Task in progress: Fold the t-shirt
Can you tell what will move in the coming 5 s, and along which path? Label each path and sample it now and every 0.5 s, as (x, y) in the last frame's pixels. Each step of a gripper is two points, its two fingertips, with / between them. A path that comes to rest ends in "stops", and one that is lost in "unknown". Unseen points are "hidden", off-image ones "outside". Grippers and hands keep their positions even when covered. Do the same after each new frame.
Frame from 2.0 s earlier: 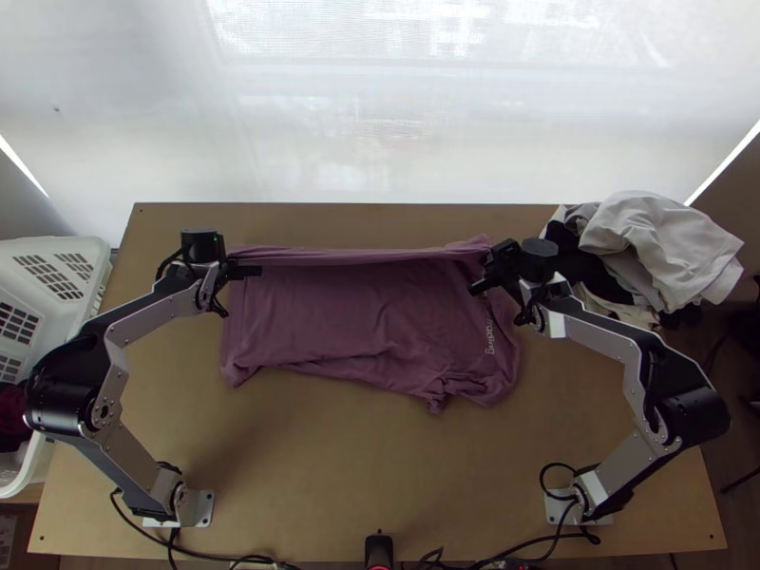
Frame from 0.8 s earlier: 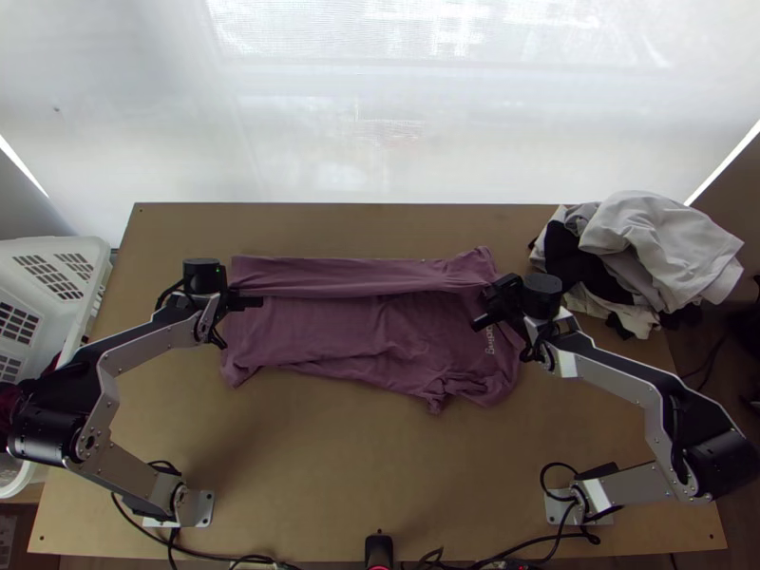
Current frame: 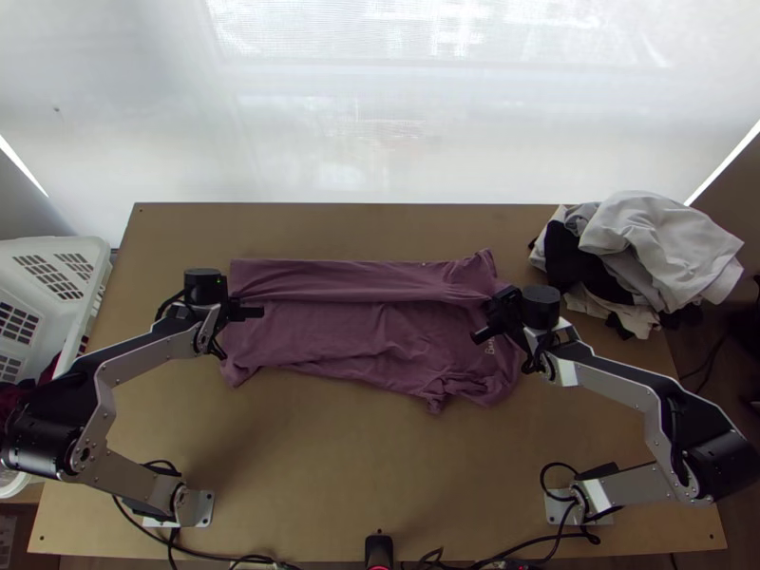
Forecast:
robot's left gripper: (233, 301)/(233, 301) (233, 307)/(233, 307) (228, 309)/(228, 309) (212, 313)/(243, 314) (203, 362)/(236, 364) (220, 375)/(242, 377) (234, 370)/(234, 370) (230, 348)/(230, 348) (230, 334)/(230, 334) (229, 333)/(229, 333) (221, 331)/(221, 331)
robot's right gripper: (487, 297)/(488, 296) (489, 300)/(489, 299) (491, 301)/(491, 301) (477, 301)/(509, 285) (489, 303)/(528, 285) (495, 310)/(535, 291) (479, 347)/(514, 321) (455, 410)/(475, 373) (467, 420)/(481, 390) (474, 400)/(476, 395) (478, 374)/(478, 374)

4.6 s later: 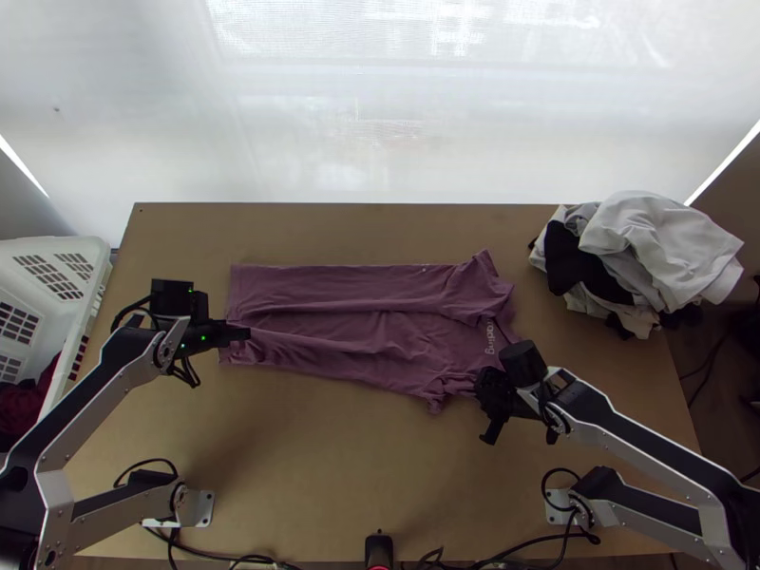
purple t-shirt: (379, 325) (375, 321) (371, 317) (369, 313) stops
robot's left gripper: (228, 333)/(228, 333) (220, 330)/(220, 330) (223, 325)/(223, 325) (231, 325)/(231, 325) (224, 324)/(242, 324) (212, 323)/(241, 322) (204, 328)/(234, 327) (199, 332)/(230, 330) (210, 347)/(237, 346) (222, 353)/(236, 352) (227, 350)/(229, 350)
robot's right gripper: (475, 397)/(476, 395) (481, 366)/(481, 366) (484, 325)/(484, 325) (463, 298)/(463, 298) (453, 314)/(480, 287) (457, 349)/(483, 316) (445, 374)/(464, 341) (447, 352)/(453, 344) (452, 342)/(452, 342) (457, 340)/(457, 339) (462, 345)/(462, 345)

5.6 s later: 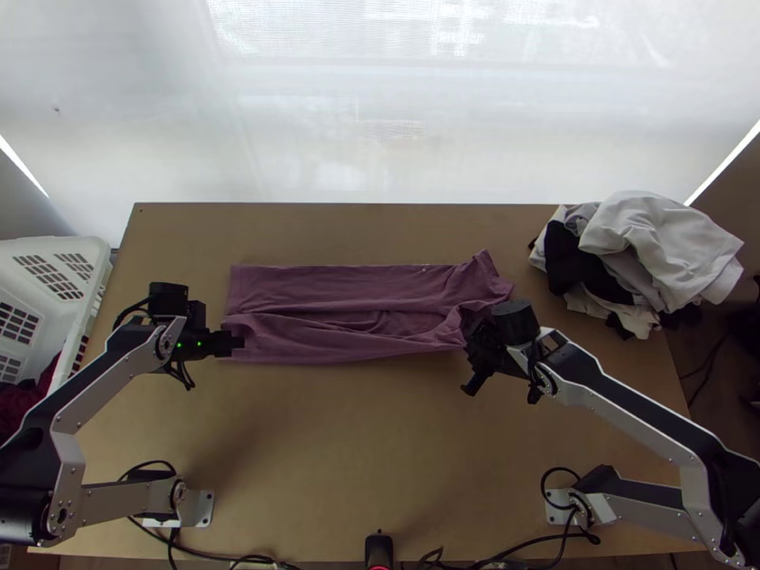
purple t-shirt: (369, 311) (369, 311) (373, 309) (379, 305) (385, 301) (385, 298) (378, 300) (374, 303) stops
robot's left gripper: (215, 348)/(232, 347) (226, 352)/(229, 352) (222, 351)/(222, 351) (216, 321)/(216, 321) (214, 291)/(214, 291) (211, 300)/(211, 300) (216, 333)/(216, 333) (219, 344)/(219, 344) (216, 355)/(227, 353) (222, 361)/(231, 360) (224, 345)/(224, 345)
robot's right gripper: (463, 348)/(464, 348) (464, 348)/(464, 348) (468, 348)/(468, 348) (468, 319)/(468, 319) (461, 278)/(461, 277) (454, 255)/(454, 255) (464, 261)/(464, 261) (466, 274)/(467, 274) (459, 287)/(459, 287) stops

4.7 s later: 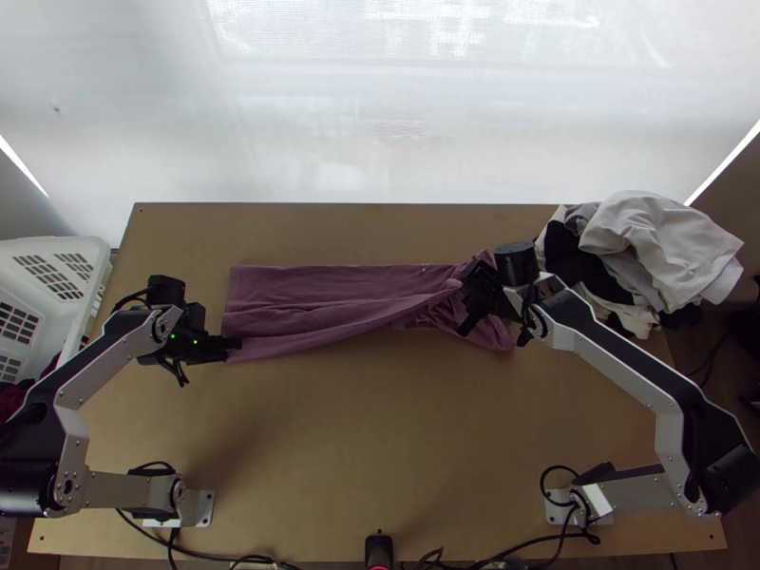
purple t-shirt: (367, 305) (375, 301) (382, 297) (386, 294) (389, 292) (391, 290) (392, 290) (392, 290) (388, 291) stops
robot's left gripper: (226, 360)/(227, 360) (221, 330)/(221, 330) (212, 301)/(212, 301) (219, 275)/(219, 275) (225, 282)/(229, 281) (217, 278)/(246, 270) (227, 272)/(257, 266) (244, 293)/(274, 289) (238, 310)/(267, 306) stops
robot's right gripper: (458, 288)/(458, 288) (456, 272)/(457, 271) (453, 250)/(454, 250) (462, 247)/(462, 247) (458, 246)/(458, 245) (454, 242)/(454, 241) (453, 246)/(462, 237) (429, 260)/(457, 233) (465, 292)/(494, 266) (482, 300)/(497, 287) (484, 270)/(484, 270)

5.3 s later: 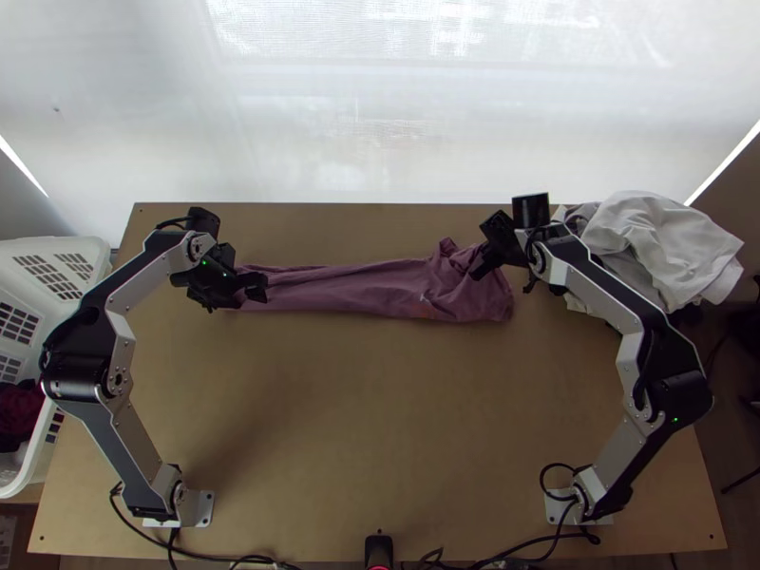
purple t-shirt: (384, 287) (382, 287) (381, 287) (381, 287) (382, 287) (386, 286) (392, 281) (408, 277) (430, 280) (442, 284) (444, 286)
robot's left gripper: (235, 310)/(264, 305) (231, 308)/(260, 303) (219, 282)/(252, 274) (215, 290)/(248, 283) (221, 298)/(252, 292) (246, 286)/(247, 285) (269, 241)/(270, 240) (327, 230)/(328, 230) (412, 246)/(414, 246) (465, 259)/(466, 259) (469, 277)/(492, 283)
robot's right gripper: (483, 246)/(483, 246) (485, 248)/(486, 247) (470, 252)/(501, 230) (429, 261)/(458, 234) (420, 287)/(446, 261) (421, 294)/(447, 268) (423, 299)/(449, 274) (445, 258)/(477, 233) (510, 258)/(552, 237) (530, 285)/(573, 267) (529, 295)/(572, 277)

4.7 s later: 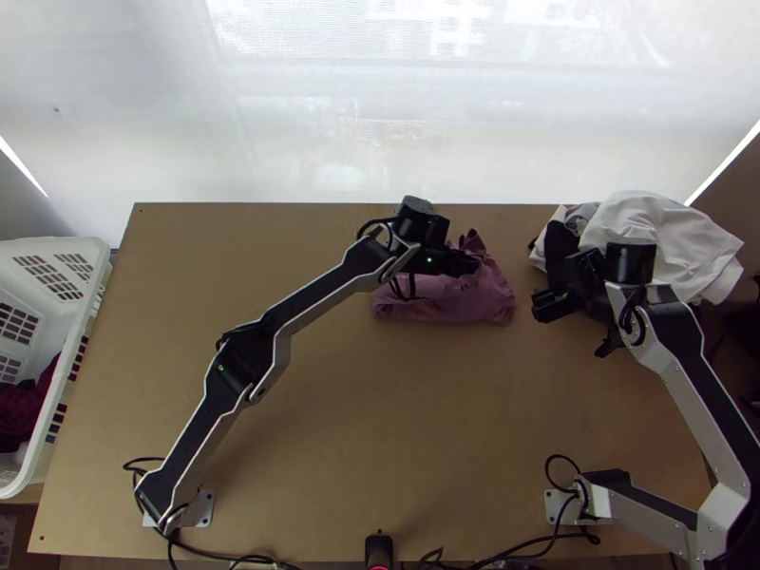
purple t-shirt: (444, 285) (444, 286) (444, 286) (444, 286) (444, 286) (444, 286) (444, 284) (447, 279) (473, 250) (630, 201) (737, 209)
robot's left gripper: (476, 269)/(477, 269) (449, 262)/(478, 269) (376, 290)/(405, 297) (365, 304)/(393, 310) (357, 284)/(387, 291) (317, 268)/(349, 273) (299, 274)/(332, 278) (290, 278)/(323, 282) (281, 283)/(315, 287) (266, 297)/(299, 300) (258, 316)/(291, 319)
robot's right gripper: (531, 290)/(574, 272) (523, 291)/(565, 273) (462, 281)/(495, 258) (448, 299)/(477, 278) (439, 296)/(467, 267) (430, 314)/(454, 282) (430, 310)/(452, 279) (440, 284)/(442, 281) (467, 232)/(470, 229) (633, 164)/(639, 162) outside

